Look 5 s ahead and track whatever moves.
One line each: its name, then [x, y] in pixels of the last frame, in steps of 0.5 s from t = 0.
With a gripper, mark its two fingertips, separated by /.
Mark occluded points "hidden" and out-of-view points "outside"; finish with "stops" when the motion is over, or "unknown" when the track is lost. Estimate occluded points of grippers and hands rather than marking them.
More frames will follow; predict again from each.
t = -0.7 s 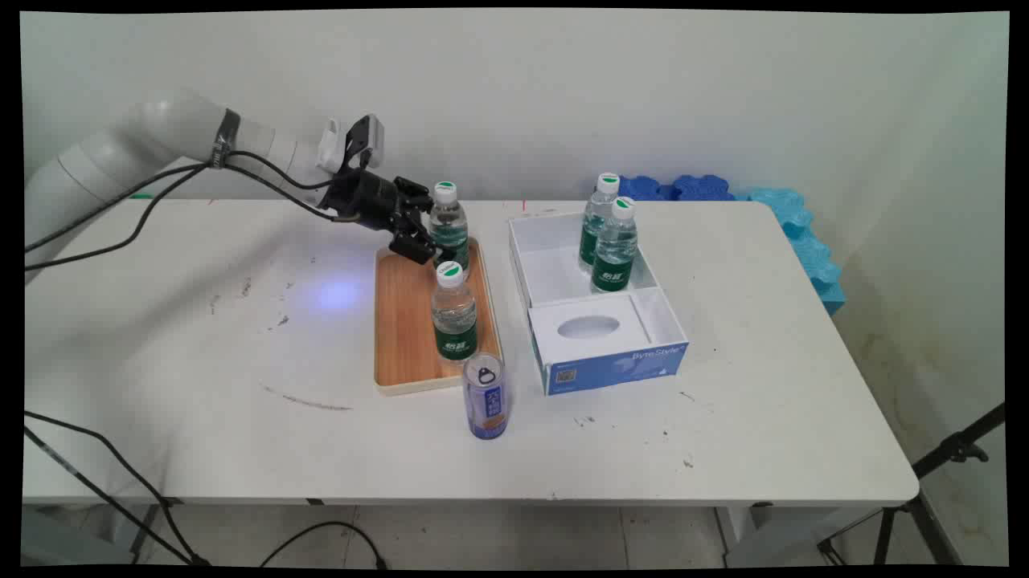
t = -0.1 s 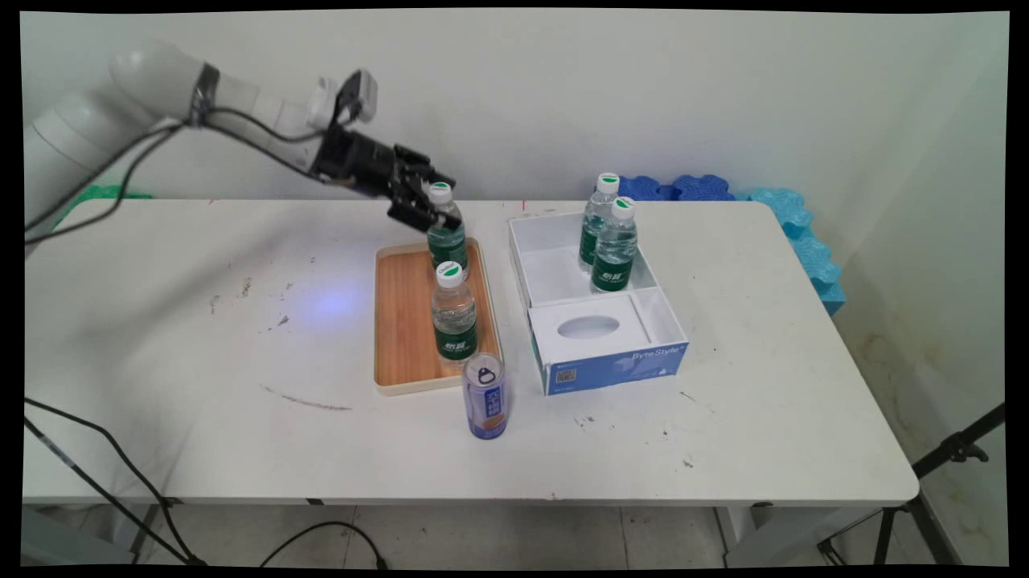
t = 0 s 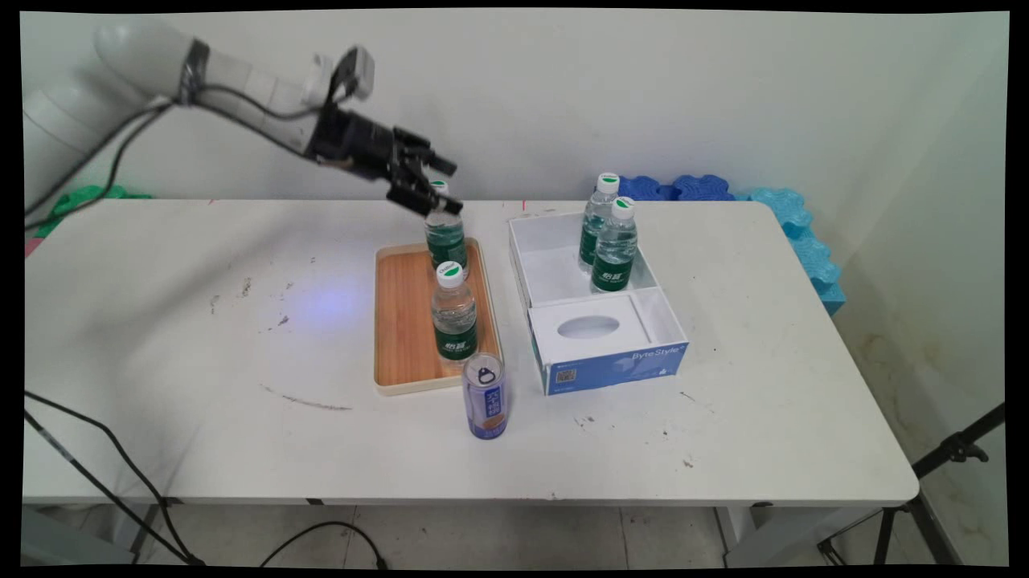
clear water bottle with green label: [600, 223] [600, 223] [600, 223] [600, 223] [600, 223] [600, 223] [600, 222] [592, 203] [581, 179] [526, 176] [441, 189]
black robot gripper: [460, 209]/[455, 169] [495, 206]/[487, 165] [531, 203]/[520, 161] [566, 214]/[554, 174] [590, 224]/[576, 184] [601, 230]/[589, 193] [609, 235]/[600, 203] [604, 216]/[597, 188] [595, 188]/[589, 164] [539, 185]/[534, 160] [451, 198]/[448, 170]

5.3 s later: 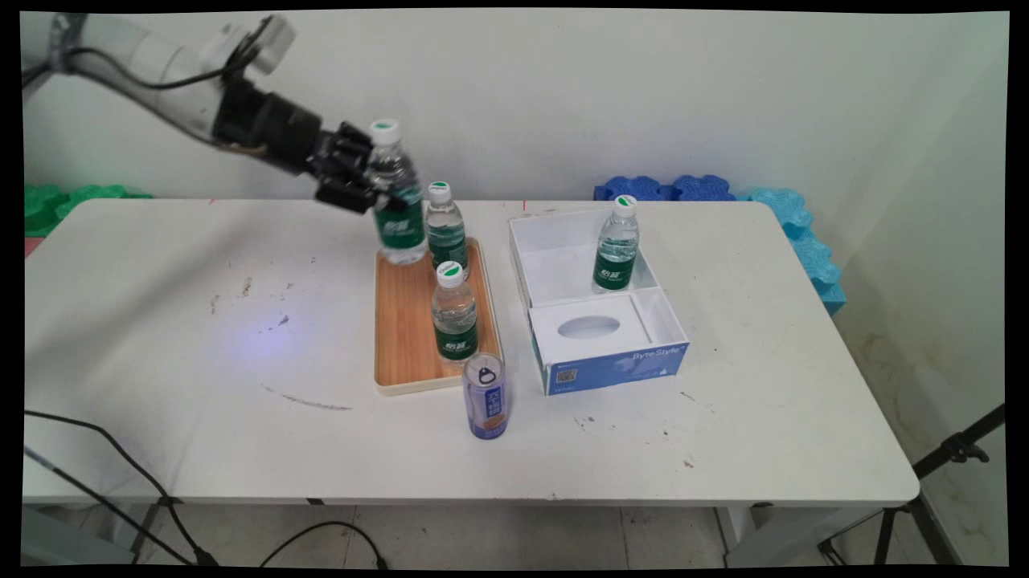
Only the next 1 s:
clear water bottle with green label: [396, 196] [370, 232] [367, 267]
black robot gripper: [404, 206]/[402, 175] [376, 242]/[376, 211] [371, 276]/[371, 244]

